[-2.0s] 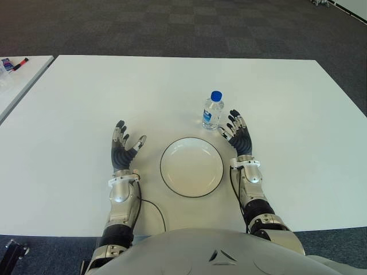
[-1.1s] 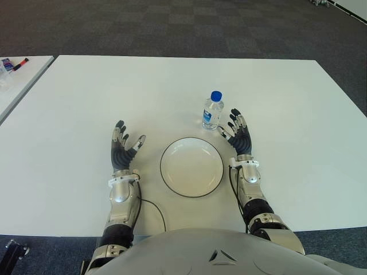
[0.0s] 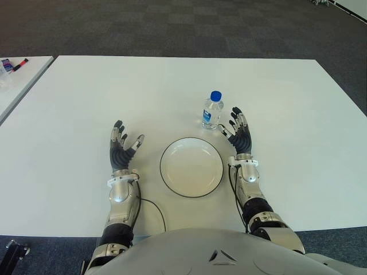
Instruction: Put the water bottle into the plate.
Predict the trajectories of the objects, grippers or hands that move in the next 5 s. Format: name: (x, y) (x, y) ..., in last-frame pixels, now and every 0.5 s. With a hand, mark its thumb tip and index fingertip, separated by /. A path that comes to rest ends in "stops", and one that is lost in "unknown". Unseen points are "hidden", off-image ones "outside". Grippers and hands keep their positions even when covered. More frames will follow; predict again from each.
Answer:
right robot hand: (219, 125)/(235, 108) (218, 123)/(232, 108) (218, 122)/(230, 108) (217, 122)/(229, 109) (216, 123)/(228, 109) (215, 123)/(228, 108) (213, 124)/(225, 108) (210, 124)/(225, 107) (210, 123)/(224, 108) (210, 125)/(224, 108) (209, 126)/(223, 108)

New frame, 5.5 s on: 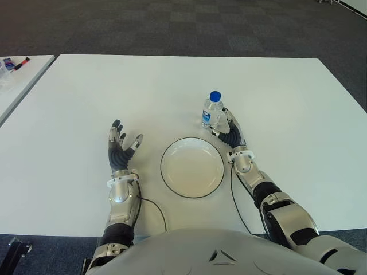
right robot hand: (209, 128)/(223, 108) (207, 128)/(223, 108) (207, 128)/(223, 108) (206, 128)/(222, 109) (205, 128)/(221, 109) (203, 125)/(220, 108) (202, 124)/(220, 107) (201, 123)/(219, 107) (200, 122)/(219, 106) (200, 121)/(218, 106) (196, 119)/(215, 105)

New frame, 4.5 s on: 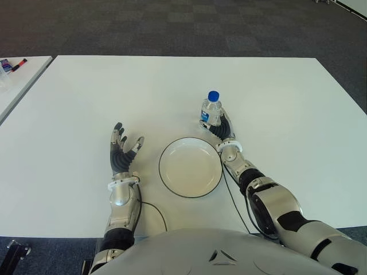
right robot hand: (200, 121)/(218, 106) (196, 119)/(215, 105) (194, 117)/(213, 104) (193, 116)/(213, 104) (193, 116)/(213, 105) (193, 117)/(213, 107) (193, 117)/(212, 107) (193, 117)/(212, 108) (194, 117)/(213, 108) stops

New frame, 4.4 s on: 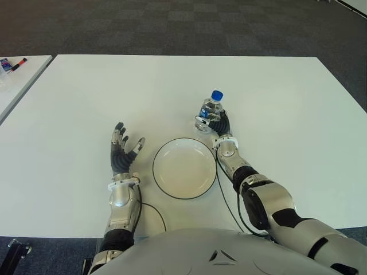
clear water bottle with blue cap: (210, 113) (210, 114) (211, 114) (211, 115) (215, 112) (215, 112) (214, 114) (212, 115) (209, 121) (206, 125) (204, 127)
right robot hand: (196, 117)/(214, 108) (196, 118)/(215, 108) (197, 119)/(216, 108) (198, 120)/(216, 109) (199, 119)/(220, 106) (199, 120)/(221, 105) (198, 121)/(219, 106) (197, 123)/(218, 108) (194, 130)/(215, 113) (191, 137)/(213, 117) (190, 139)/(211, 118)

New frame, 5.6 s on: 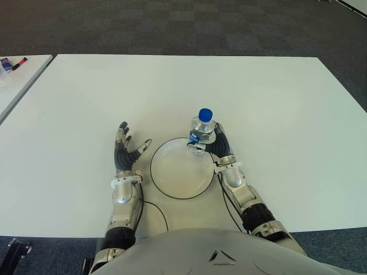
clear water bottle with blue cap: (201, 131) (199, 132) (201, 135) (200, 136) (198, 136) (193, 142) (184, 150) (178, 155) (174, 156) stops
right robot hand: (188, 144)/(208, 121) (185, 145)/(206, 121) (186, 151)/(208, 122) (185, 152)/(208, 121) (184, 154)/(207, 120) (179, 160)/(201, 125) (170, 169)/(192, 133) (165, 175)/(186, 137) (161, 177)/(181, 139) stops

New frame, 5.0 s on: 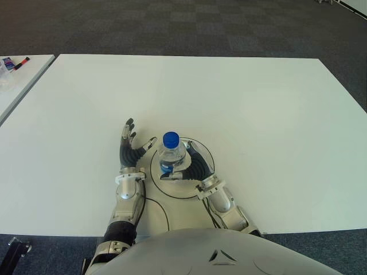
white plate with dark rim: (182, 168) (182, 168) (182, 168) (181, 167) (181, 167) (179, 166) (176, 165) stops
right robot hand: (160, 177)/(179, 140) (163, 173)/(181, 139) (163, 172)/(181, 139) (164, 171)/(182, 138) (164, 170)/(184, 137) (167, 167)/(183, 133) (170, 164)/(174, 122) (170, 162)/(172, 121) (169, 161)/(171, 121) (169, 161)/(172, 120) (170, 162)/(174, 119)

